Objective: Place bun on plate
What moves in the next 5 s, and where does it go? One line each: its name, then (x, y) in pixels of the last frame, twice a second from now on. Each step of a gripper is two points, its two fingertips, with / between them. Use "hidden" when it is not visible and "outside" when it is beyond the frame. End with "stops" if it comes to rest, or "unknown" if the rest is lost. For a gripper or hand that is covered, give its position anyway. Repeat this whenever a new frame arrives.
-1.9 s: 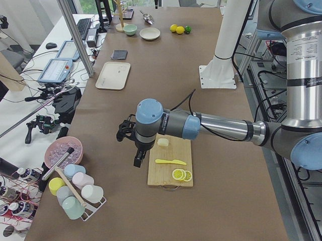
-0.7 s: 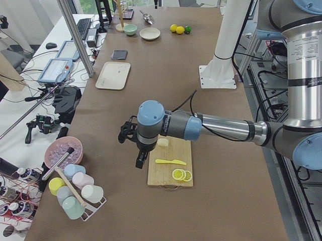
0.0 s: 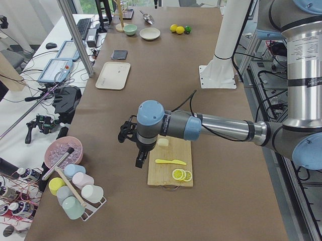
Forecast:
robot's left gripper: (140, 165)/(147, 148) (141, 161)/(148, 144) (143, 159)/(149, 142) (142, 160)/(149, 143) (140, 159)/(147, 142) (140, 160)/(147, 143) (140, 160)/(147, 143) (140, 160)/(147, 143) stops
robot's right gripper: (157, 9)/(157, 6) (157, 9)/(157, 6) (156, 9)/(157, 5) (156, 9)/(156, 6) (152, 17)/(153, 13) (151, 25)/(152, 21) (153, 29)/(153, 25) (154, 31)/(155, 27) (154, 31)/(154, 30) (152, 29)/(152, 29) (151, 26)/(151, 26)

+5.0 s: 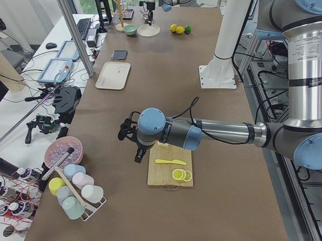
round cream plate: (148, 30) (149, 44) (154, 58) (159, 68) (162, 71) (163, 73) stops
robot's left gripper: (139, 157)/(146, 140) (138, 147)/(143, 130) (138, 144)/(142, 128) (141, 140)/(145, 126) (145, 141)/(150, 128) (148, 140)/(153, 128) (153, 141)/(158, 128) (156, 143)/(161, 131) (161, 145)/(165, 133) (163, 147)/(168, 135) (164, 148)/(168, 139)
robot's right gripper: (151, 27)/(151, 27) (152, 39)/(152, 39) (157, 53)/(157, 53) (162, 62)/(162, 62) (164, 65)/(164, 64) (166, 66)/(166, 66) (168, 67)/(168, 67) (167, 68)/(168, 66) (162, 61)/(165, 58) (157, 55)/(160, 52) (155, 51)/(158, 49)

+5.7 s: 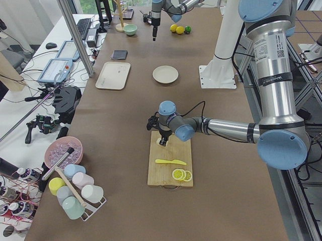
small pale bun: (162, 142) (161, 140) (151, 123) (141, 103) (146, 85) (161, 76) (170, 73) (170, 72) (169, 74) (169, 76) hidden
robot's left gripper: (164, 146)/(166, 140) (163, 144)/(165, 140) (154, 136)/(156, 133) (142, 111)/(143, 108) (147, 85)/(148, 82) (166, 79)/(166, 76) (173, 74)/(173, 71) (171, 75)/(171, 73) (171, 77)/(171, 74) (170, 78)/(170, 71) (160, 73)/(161, 64)
robot's right gripper: (154, 42)/(156, 38) (156, 32)/(156, 27) (160, 18)/(159, 13) (164, 12)/(162, 7) (162, 7)/(161, 4) (157, 4)/(158, 0) (158, 3)/outside stops

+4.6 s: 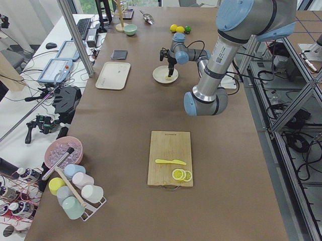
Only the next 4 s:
robot's left gripper: (169, 77)/(169, 69) (155, 75)/(157, 66) (135, 90)/(138, 81) (124, 112)/(128, 102) (120, 144)/(125, 130) (128, 161)/(132, 143) (130, 163)/(134, 145) stops

